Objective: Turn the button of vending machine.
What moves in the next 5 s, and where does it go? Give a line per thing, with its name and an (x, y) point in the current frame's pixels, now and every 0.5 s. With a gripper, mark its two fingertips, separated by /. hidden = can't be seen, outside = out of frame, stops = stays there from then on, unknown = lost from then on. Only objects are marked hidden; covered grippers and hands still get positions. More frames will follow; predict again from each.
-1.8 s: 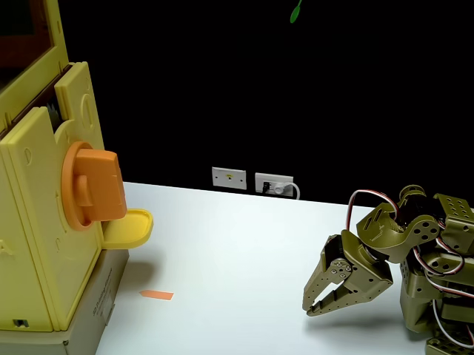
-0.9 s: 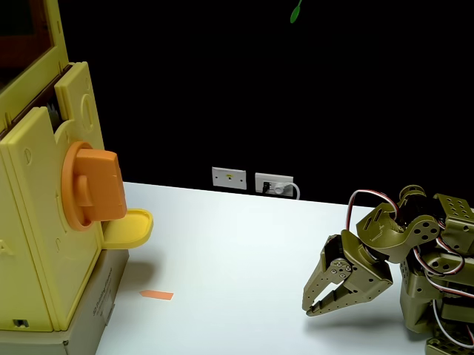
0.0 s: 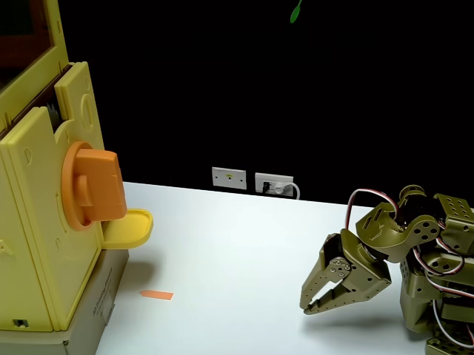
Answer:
gripper: (306, 312)/(306, 312) (291, 284)/(291, 284) (258, 205)/(258, 205) (215, 203)/(215, 203) (198, 177)/(197, 180) (155, 187)/(148, 199) (131, 175)/(119, 187) (116, 170)/(105, 181) (111, 181)/(107, 186) (112, 180)/(109, 184) (110, 181)/(109, 180)

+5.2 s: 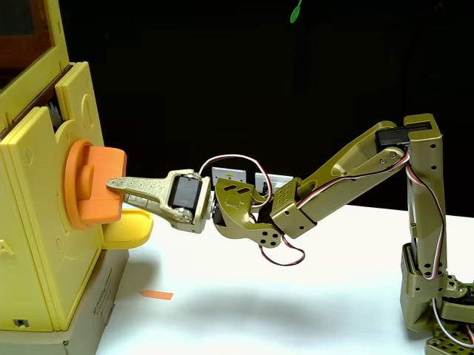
gripper: (111, 179)/(111, 174) (114, 175)/(116, 165) (115, 171)/(119, 164) (118, 172)/(121, 168) (117, 179)/(123, 171) (139, 184)/(148, 165) (199, 196)/(201, 140) (188, 197)/(181, 204) (145, 171)/(132, 188) (128, 159)/(113, 173) (112, 167)/(100, 179)

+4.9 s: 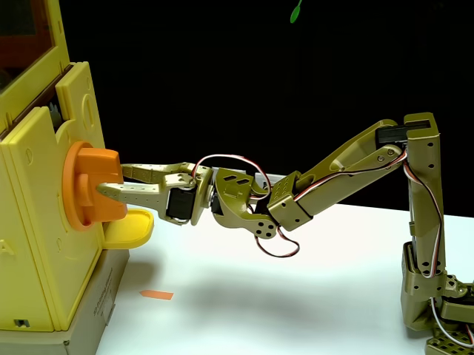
clear capsule with yellow toy: hidden hidden hidden hidden hidden hidden (123, 218) (126, 214) (132, 208) stops
gripper: (114, 164)/(102, 176) (110, 171)/(106, 175) (110, 171)/(107, 174) (112, 174)/(111, 173) (112, 184)/(114, 175) (113, 179)/(117, 170) (118, 173)/(121, 170) (118, 173)/(121, 171) (119, 164)/(123, 159) (159, 180)/(165, 167) (221, 189)/(221, 164)

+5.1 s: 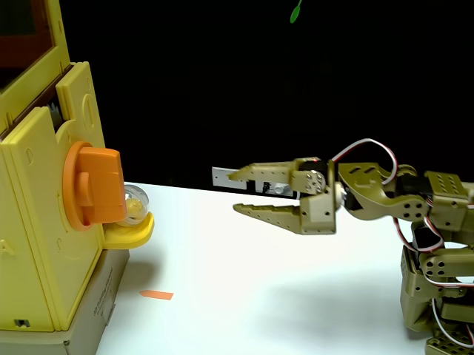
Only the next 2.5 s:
gripper: (230, 197)/(229, 173) (247, 237)/(243, 217) (274, 282)/(273, 281) (299, 313)/(298, 312) (309, 323)/(309, 323) (309, 324)/(309, 324)

